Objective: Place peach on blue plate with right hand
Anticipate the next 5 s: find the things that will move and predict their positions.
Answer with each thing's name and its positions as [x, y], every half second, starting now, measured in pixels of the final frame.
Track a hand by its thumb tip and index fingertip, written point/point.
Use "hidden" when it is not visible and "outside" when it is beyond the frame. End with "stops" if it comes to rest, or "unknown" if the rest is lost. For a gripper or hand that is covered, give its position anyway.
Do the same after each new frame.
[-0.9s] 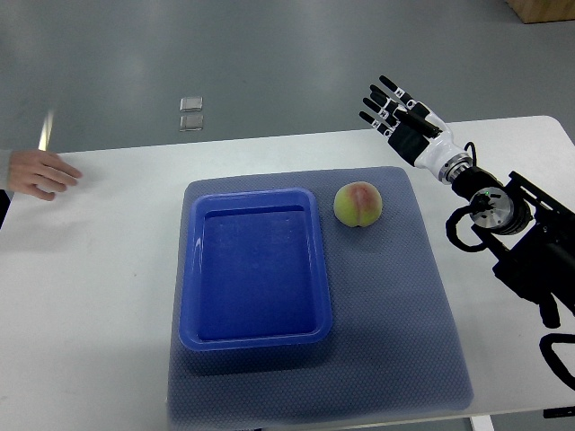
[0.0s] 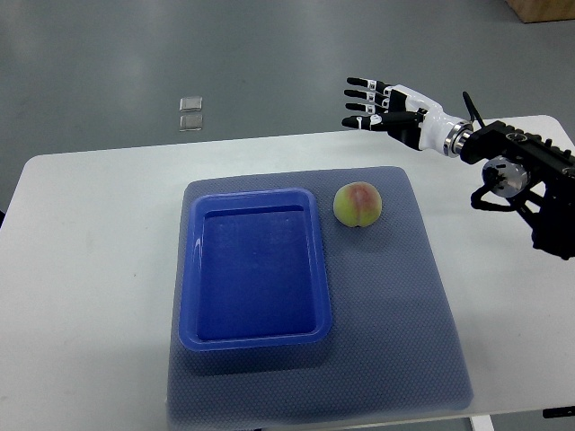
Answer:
yellow-red peach: [358, 204] [358, 204] [358, 204] [357, 188] [356, 171] [360, 138] [325, 140] [261, 203] [258, 229] [256, 247] [256, 247]
black and white robot hand: [369, 120]/[343, 122] [383, 181]/[348, 132] [370, 206]/[337, 158] [365, 198]/[337, 154] [360, 190]/[336, 150] [364, 164]/[339, 124] [331, 167]/[300, 125] [269, 227]/[235, 186] [264, 251]/[226, 204] [270, 244]/[231, 199] [340, 151]/[304, 129]

